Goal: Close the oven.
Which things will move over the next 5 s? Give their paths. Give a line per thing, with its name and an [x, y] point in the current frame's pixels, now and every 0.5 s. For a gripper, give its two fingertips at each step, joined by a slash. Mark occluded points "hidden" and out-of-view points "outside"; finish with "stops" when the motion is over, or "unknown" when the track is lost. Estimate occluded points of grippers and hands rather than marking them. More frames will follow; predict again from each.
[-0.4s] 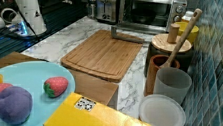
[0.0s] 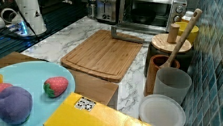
glass toaster oven door: [135, 34] [135, 34] [135, 34] [135, 34] [135, 34] [135, 34] [135, 34] [135, 34] [135, 33] [136, 33] [139, 26]
robot gripper: outside outside outside outside outside [131, 40]/[135, 38] [132, 40]/[135, 39] [132, 39]/[134, 38] [131, 37]/[133, 36] [131, 34]/[133, 34] [133, 24]/[136, 24]

